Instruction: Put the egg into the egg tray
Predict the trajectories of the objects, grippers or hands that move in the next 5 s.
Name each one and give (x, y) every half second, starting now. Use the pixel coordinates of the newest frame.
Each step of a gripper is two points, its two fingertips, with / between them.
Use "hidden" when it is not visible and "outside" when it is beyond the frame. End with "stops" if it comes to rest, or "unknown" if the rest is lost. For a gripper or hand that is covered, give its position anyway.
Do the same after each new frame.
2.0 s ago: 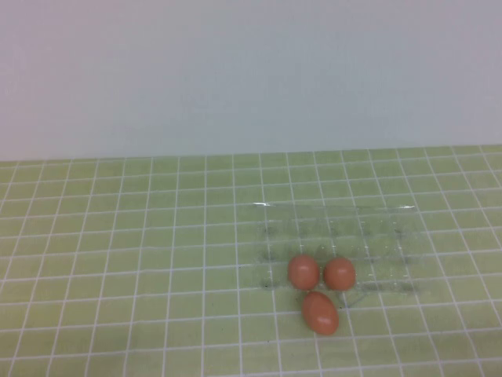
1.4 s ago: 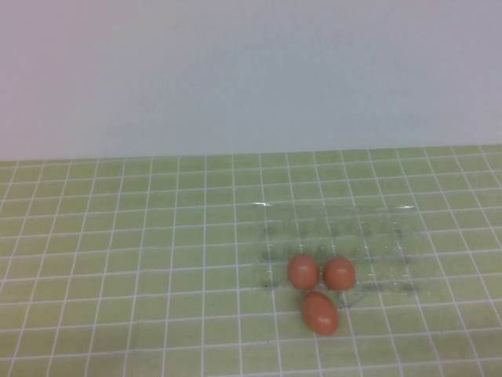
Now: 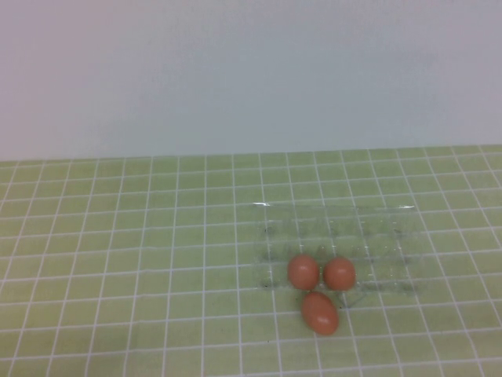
brown egg: (320, 313) (320, 313) (320, 313) (320, 313) (311, 317) (301, 322) (294, 325) (293, 324) (293, 329) (301, 315) (327, 265)
robot's right gripper: outside outside (392, 328)/(407, 322) (294, 318)/(333, 300) (294, 324)/(333, 306) (281, 332)/(318, 312) (265, 329)/(302, 306) (261, 332)/(298, 310) (269, 328)/(293, 312) (250, 315)/(274, 300) (283, 235)/(311, 220)

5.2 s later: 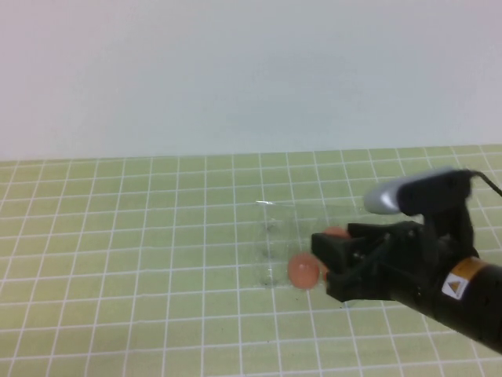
brown egg: (337, 245) (362, 242) (366, 250) (370, 258) (374, 264) (376, 264) (375, 266) (372, 269) stops
robot's right gripper: (319, 240)/(347, 231) (345, 236)/(375, 231) (354, 253)/(383, 249) (355, 258)/(384, 255) (358, 256)/(387, 254) (363, 255)/(392, 254) (360, 259)/(389, 257) (352, 260)/(385, 255) (368, 167)/(394, 161) (427, 96)/(427, 96) (445, 77)/(445, 77)

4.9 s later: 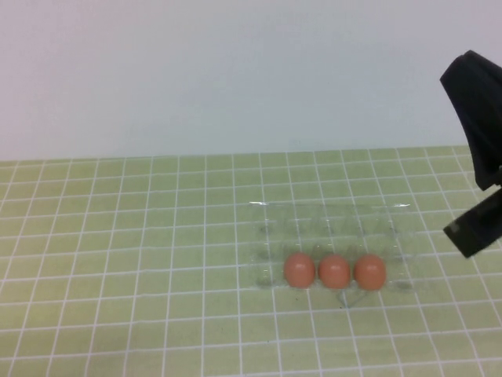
robot's right gripper: (449, 71)/(449, 71) outside outside outside outside outside outside outside outside stops

